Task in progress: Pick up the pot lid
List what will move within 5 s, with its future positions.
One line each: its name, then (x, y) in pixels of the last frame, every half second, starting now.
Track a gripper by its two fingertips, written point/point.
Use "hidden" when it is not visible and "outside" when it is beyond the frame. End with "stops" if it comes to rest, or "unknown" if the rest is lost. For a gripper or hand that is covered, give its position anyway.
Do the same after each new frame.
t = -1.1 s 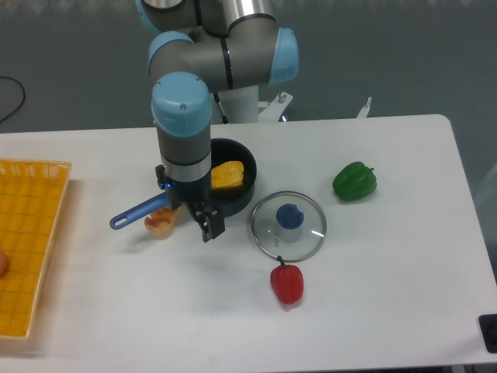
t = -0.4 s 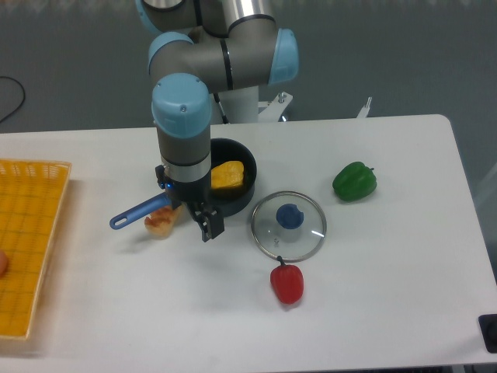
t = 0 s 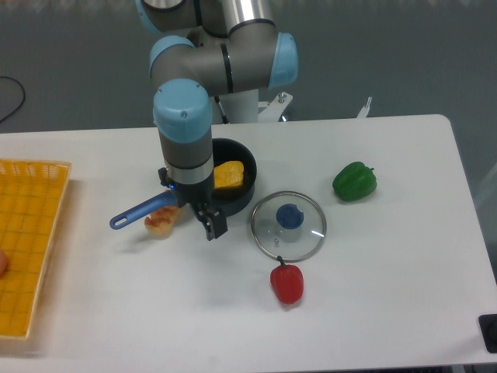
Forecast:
gripper: (209, 238)/(179, 209) (245, 241)/(227, 206) (288, 240)/(278, 201) (291, 231)/(284, 192) (301, 226)/(290, 190) (300, 231)/(288, 195) (298, 234)/(285, 198) (297, 234)/(284, 199) (294, 234)/(282, 201) (293, 232)/(281, 201) (293, 230)/(284, 205)

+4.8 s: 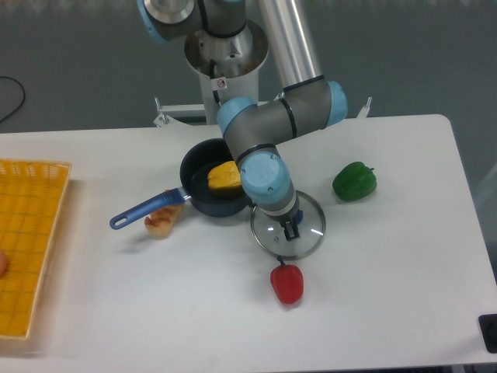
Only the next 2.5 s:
glass pot lid with blue knob: (287, 224) (290, 227) (289, 226) (281, 224) (269, 222) (258, 220)
gripper: (292, 230)/(282, 203) (295, 231)/(286, 207) (295, 230)/(286, 206) (289, 224)/(281, 201) (277, 226)/(268, 202) (263, 222)/(254, 198)

